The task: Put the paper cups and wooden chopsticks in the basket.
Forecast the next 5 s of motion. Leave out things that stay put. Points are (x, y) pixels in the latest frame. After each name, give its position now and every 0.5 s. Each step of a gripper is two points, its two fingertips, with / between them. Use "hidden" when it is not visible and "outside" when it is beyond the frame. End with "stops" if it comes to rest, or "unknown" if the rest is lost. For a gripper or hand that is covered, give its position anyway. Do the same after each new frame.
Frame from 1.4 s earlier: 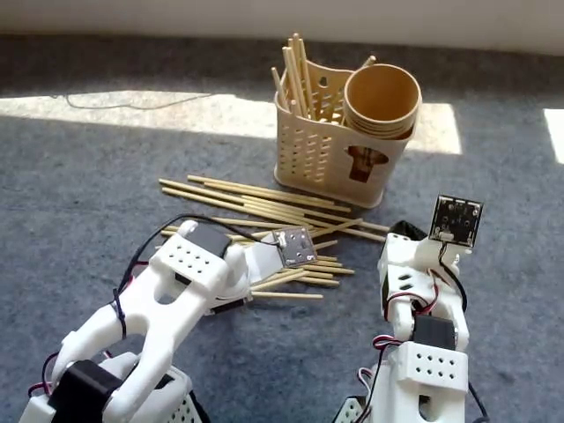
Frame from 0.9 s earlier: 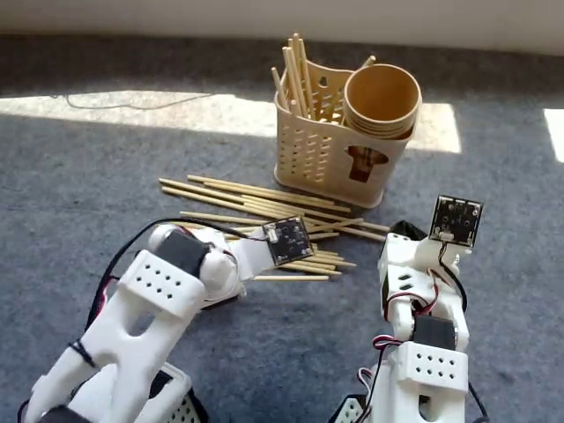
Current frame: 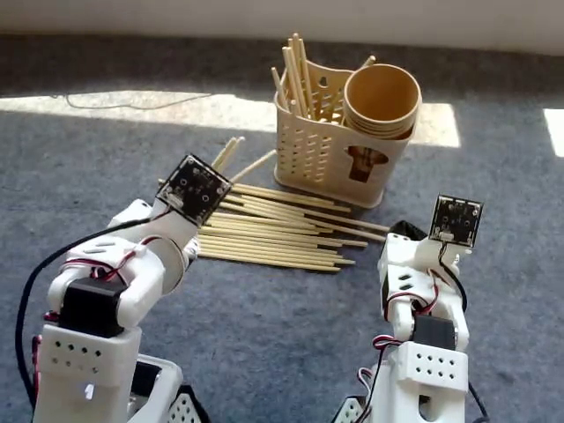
wooden chopstick: (194, 203) (192, 160) (191, 118) (227, 75) (264, 48) (274, 44) (277, 47) (281, 58) (287, 98) (291, 123) (291, 124)
wooden chopstick: (189, 201) (188, 160) (187, 119) (223, 75) (260, 48) (271, 44) (274, 47) (278, 58) (286, 97) (291, 120) (291, 120)
wooden chopstick: (214, 193) (208, 201) (202, 210) hidden (199, 213) hidden hidden hidden hidden (199, 213) (199, 213)
left gripper: (180, 204)/(189, 211) (180, 163)/(194, 168) (180, 121)/(198, 124) (216, 77)/(236, 79) (253, 47)/(272, 49) (264, 39)/(281, 41) (266, 39)/(283, 41) (265, 42)/(285, 45) (244, 59)/(283, 65) (201, 91)/(249, 98) (157, 146)/(201, 153)

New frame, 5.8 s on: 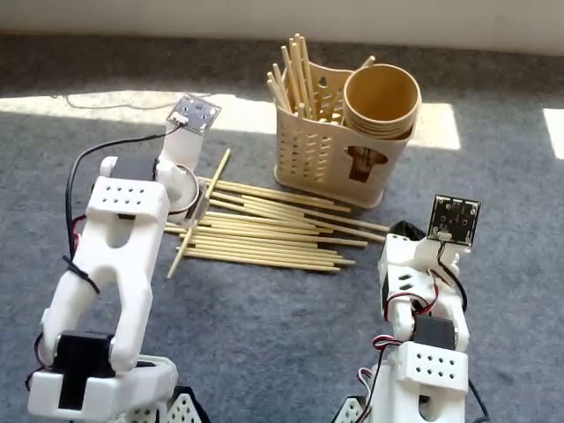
wooden chopstick: (199, 213) (199, 213) (196, 209) (193, 199) (191, 167) (190, 130) (240, 78) (297, 43) (311, 56) (307, 75) (302, 95)
left gripper: (170, 204)/(206, 213) (176, 215)/(208, 223) (189, 213)/(198, 216) (188, 201)/(196, 204) (185, 172)/(194, 174) (186, 129)/(196, 130) (235, 51)/(248, 53) (292, 14)/(303, 16) (307, 31)/(317, 32) (285, 64)/(310, 72) (263, 96)/(303, 113)

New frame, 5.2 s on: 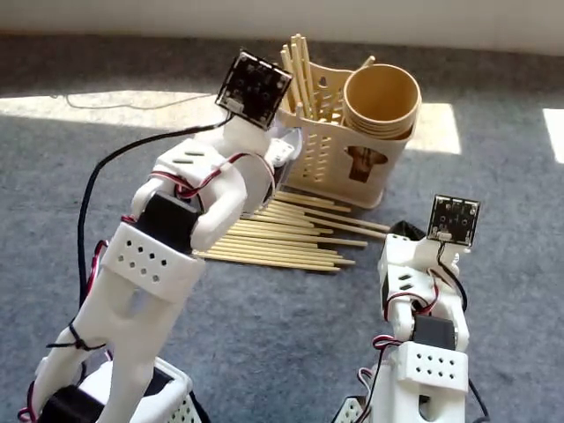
wooden chopstick: (271, 254) (271, 254) (271, 254) (271, 254) (271, 254) (270, 255) (267, 256) (261, 255) (254, 268) (243, 279) (239, 274)
wooden chopstick: (256, 256) (256, 256) (256, 256) (256, 256) (256, 256) (257, 257) (259, 257) (256, 255) (253, 266) (254, 272) (255, 275)
wooden chopstick: (260, 261) (260, 261) (260, 261) (260, 261) (260, 261) (261, 261) (262, 261) (257, 260) (249, 273) (242, 283) (239, 288)
left gripper: (254, 109)/(300, 130) (249, 172)/(281, 200) (250, 234)/(264, 271) (264, 238)/(273, 273) (271, 241)/(277, 272) (272, 248)/(277, 267) (272, 253)/(275, 262) (265, 251)/(268, 261) (259, 264)/(263, 273) (259, 270)/(263, 279) (259, 262)/(263, 271)
right gripper: (402, 222)/(416, 226) (407, 223)/(421, 227) (417, 225)/(428, 228) (424, 227)/(435, 230) stops

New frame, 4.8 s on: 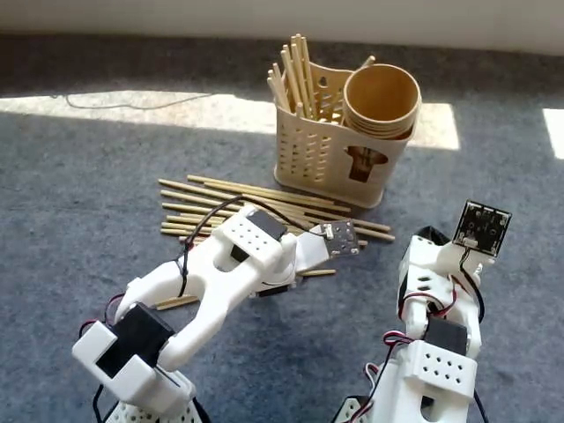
wooden chopstick: (236, 286) (244, 257) (252, 228) (293, 142) (314, 82) (317, 81) (305, 97) stops
left gripper: (259, 274)/(263, 283) (260, 245)/(265, 253) (261, 215)/(267, 222) (308, 104)/(320, 109) (325, 42)/(339, 47) (328, 43)/(341, 48) (292, 75)/(317, 85) (186, 129)/(217, 135) (124, 202)/(153, 201) (113, 226)/(141, 223) (109, 230)/(136, 227)
right gripper: (426, 227)/(437, 231) (426, 227)/(437, 231) (426, 227)/(437, 231) (426, 227)/(437, 231) (426, 227)/(437, 231) (425, 227)/(436, 230) (425, 226)/(435, 230) (427, 223)/(437, 226) (369, 218)/(380, 218) (320, 234)/(335, 230) (296, 248)/(328, 246)

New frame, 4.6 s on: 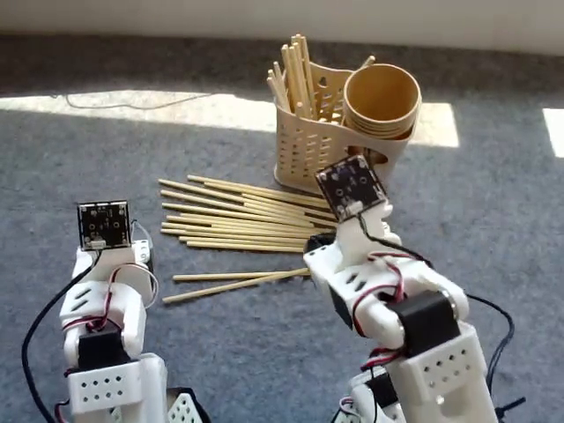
right gripper: (312, 238)/(328, 234) (293, 250)/(328, 249) (291, 257)/(324, 256) (290, 263)/(320, 263) (290, 263)/(320, 265) (291, 264)/(320, 265) (286, 275)/(314, 277) (279, 281)/(306, 277) (272, 287)/(297, 278) (268, 292)/(290, 278) (272, 294)/(288, 274)

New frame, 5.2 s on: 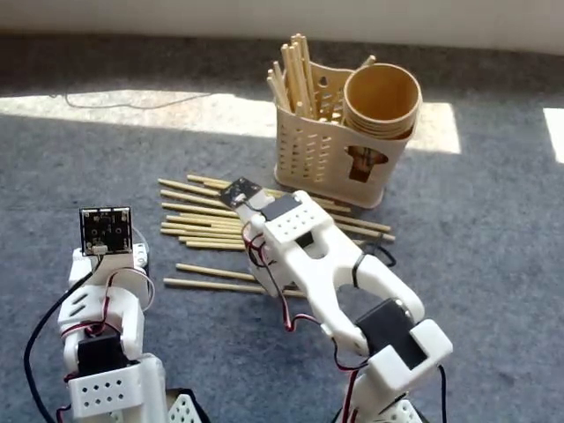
wooden chopstick: (256, 278) (256, 278) (264, 268) (272, 258) (273, 205) (284, 115) (323, 37) (315, 55) (315, 81) (318, 94) (318, 94)
left gripper: (112, 232)/(138, 229) (104, 234)/(130, 231) (104, 234)/(130, 231) (104, 234)/(130, 231) (104, 234)/(130, 231) (104, 234)/(130, 231) (104, 234)/(130, 231) (104, 234)/(130, 231) (104, 234)/(130, 231) (104, 234)/(130, 231) (90, 236)/(117, 232)
right gripper: (272, 294)/(287, 272) (250, 292)/(266, 271) (261, 279)/(273, 265) (272, 266)/(281, 259) (271, 211)/(281, 206) (279, 120)/(291, 116) (315, 13)/(327, 12) (307, 40)/(319, 38) (307, 65)/(333, 62) (307, 97)/(344, 91) (281, 149)/(318, 137)

